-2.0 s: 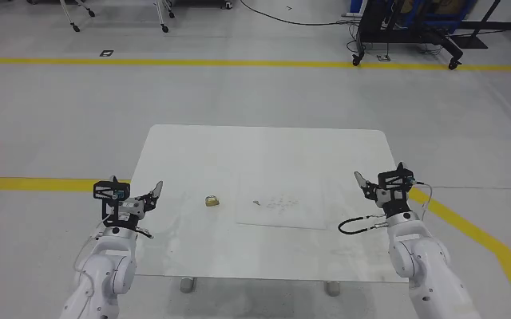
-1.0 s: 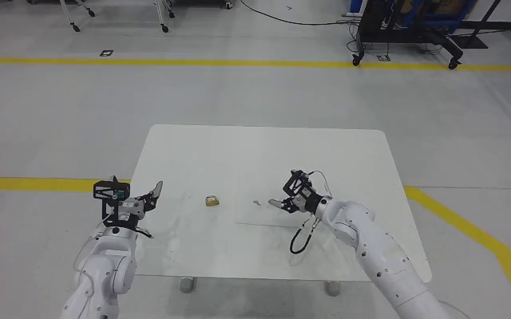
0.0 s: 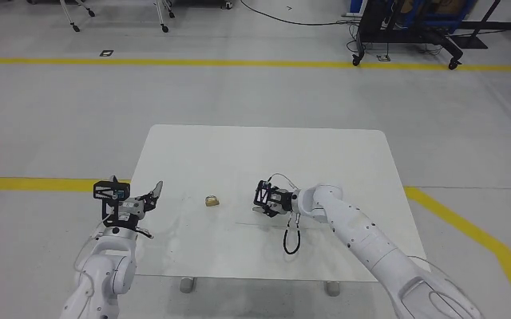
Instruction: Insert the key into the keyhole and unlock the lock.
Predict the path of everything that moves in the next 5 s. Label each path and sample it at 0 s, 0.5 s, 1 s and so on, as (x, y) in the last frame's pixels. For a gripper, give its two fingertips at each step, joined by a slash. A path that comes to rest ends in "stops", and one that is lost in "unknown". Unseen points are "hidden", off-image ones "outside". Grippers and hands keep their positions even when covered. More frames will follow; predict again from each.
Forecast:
robot's left gripper: (113, 178)/(165, 183) (113, 178)/(165, 183) (113, 178)/(165, 183) (113, 178)/(165, 183) (113, 178)/(165, 183) (137, 171)/(185, 185) (199, 168)/(231, 200) (218, 174)/(245, 207) (219, 173)/(246, 206) (170, 157)/(212, 181) (165, 158)/(208, 180)
robot's right gripper: (253, 211)/(259, 190) (254, 205)/(256, 197) (255, 201)/(255, 201) (253, 197)/(253, 197) (255, 198)/(255, 197) (255, 198)/(255, 197) (255, 198)/(255, 197) (255, 198)/(255, 197) (255, 198)/(255, 197) (257, 188)/(257, 187) (263, 180)/(264, 180)

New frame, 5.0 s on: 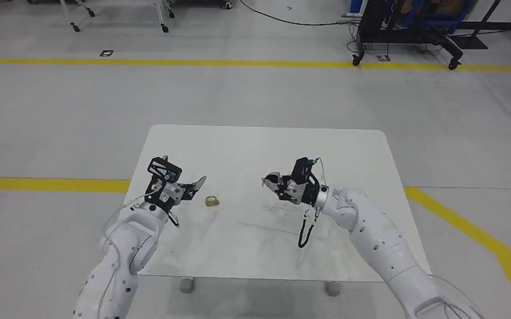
small silver key: (263, 182) (256, 179) (252, 179) (249, 179) (248, 177) (246, 176) (244, 174) (250, 202) (251, 211) stops
robot's left gripper: (165, 158)/(208, 180) (213, 179)/(225, 193) (237, 176)/(238, 184) (244, 179)/(245, 182) (247, 183)/(247, 183) (245, 181)/(245, 181) (242, 179)/(242, 179) (249, 207)/(249, 207) (250, 213)/(250, 213) stops
robot's right gripper: (263, 180)/(264, 180) (260, 174)/(260, 174) (256, 173)/(256, 173) (248, 177)/(248, 176) (248, 175)/(248, 175) (249, 177)/(249, 175) (258, 182)/(255, 174) (259, 205)/(264, 190) (253, 207)/(254, 204) (254, 208)/(254, 208) (253, 210)/(253, 210)

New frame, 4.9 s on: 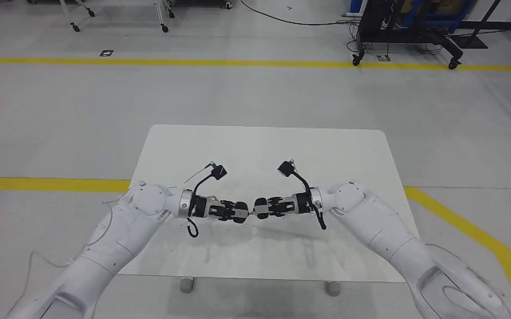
brass padlock: (212, 201) (212, 201) (212, 201) (212, 201) (212, 201) (212, 201) (213, 199) (214, 195) (216, 191) (218, 186) (222, 181)
small silver key: (252, 213) (252, 212) (255, 207) (271, 185) (273, 184) (275, 183) (275, 183) (275, 183) (275, 183) (273, 179) (269, 175)
robot's left gripper: (249, 214)/(249, 214) (248, 213)/(248, 213) (246, 207)/(248, 209) (222, 176)/(229, 194) (201, 167)/(218, 192) (203, 182)/(216, 213) (214, 199)/(215, 201) (214, 200)/(214, 200) (217, 184)/(218, 185) (225, 170)/(225, 170) (228, 169)/(228, 168)
robot's right gripper: (253, 210)/(253, 210) (253, 212)/(253, 210) (253, 210)/(253, 210) (279, 183)/(279, 183) (279, 183)/(279, 183) (279, 183)/(279, 182) (279, 183)/(279, 182) (279, 183)/(279, 182) (279, 183)/(279, 182) (274, 176)/(274, 176) (273, 175)/(273, 175)

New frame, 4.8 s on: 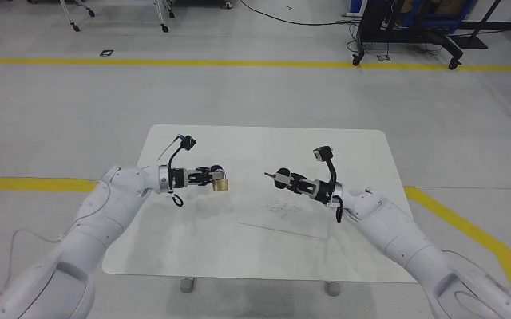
brass padlock: (220, 183) (225, 180) (230, 177) (236, 176) (243, 177) (245, 178) (246, 179) (247, 180) (248, 179) (248, 179) (246, 171)
small silver key: (271, 175) (266, 174) (261, 173) (262, 170) (265, 170) (256, 183) (255, 186) (254, 188) (252, 186) (251, 185) (250, 177)
robot's left gripper: (225, 174)/(226, 174) (233, 165)/(233, 164) (234, 167)/(234, 167) (244, 175)/(244, 174) (247, 173)/(247, 172) (247, 172)/(247, 172) (250, 176)/(250, 176) (251, 177)/(251, 177) (252, 178)/(252, 178) (252, 177)/(252, 177) (249, 169)/(249, 168)
robot's right gripper: (274, 176)/(274, 175) (267, 173)/(267, 173) (261, 176)/(261, 176) (269, 167)/(269, 167) (266, 170)/(266, 170) (257, 188)/(257, 187) (256, 192)/(256, 192) (255, 188)/(255, 188) (254, 186)/(254, 186) (251, 185)/(251, 185) (244, 198)/(246, 184)

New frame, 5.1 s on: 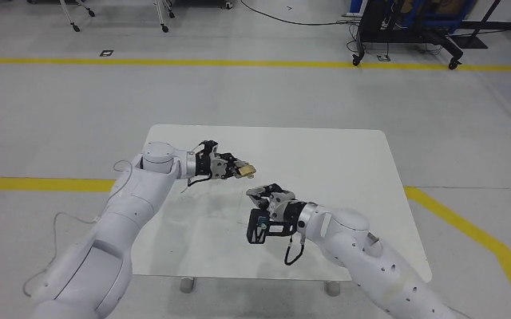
brass padlock: (246, 169) (247, 168) (247, 167) (247, 163) (247, 164) (247, 164) (248, 164) (250, 165) (255, 177) (261, 193) (263, 200)
small silver key: (250, 175) (251, 175) (251, 174) (252, 171) (252, 171) (253, 171) (256, 170) (259, 170) (263, 182) (268, 200) (269, 208)
robot's left gripper: (249, 166)/(249, 166) (251, 163)/(251, 163) (253, 167)/(253, 166) (249, 157)/(249, 156) (250, 159)/(250, 159) (250, 161)/(250, 160) (250, 157)/(250, 157) (249, 156)/(250, 155) (253, 168)/(253, 168) (262, 191)/(262, 191) (262, 191)/(263, 191)
robot's right gripper: (248, 193)/(249, 188) (256, 189)/(256, 188) (252, 178)/(252, 178) (250, 189)/(260, 169) (250, 179)/(258, 165) (251, 173)/(252, 172) (255, 169)/(256, 169) (257, 169)/(257, 169) (278, 178)/(306, 148) (299, 179)/(337, 146) (299, 179)/(337, 146)

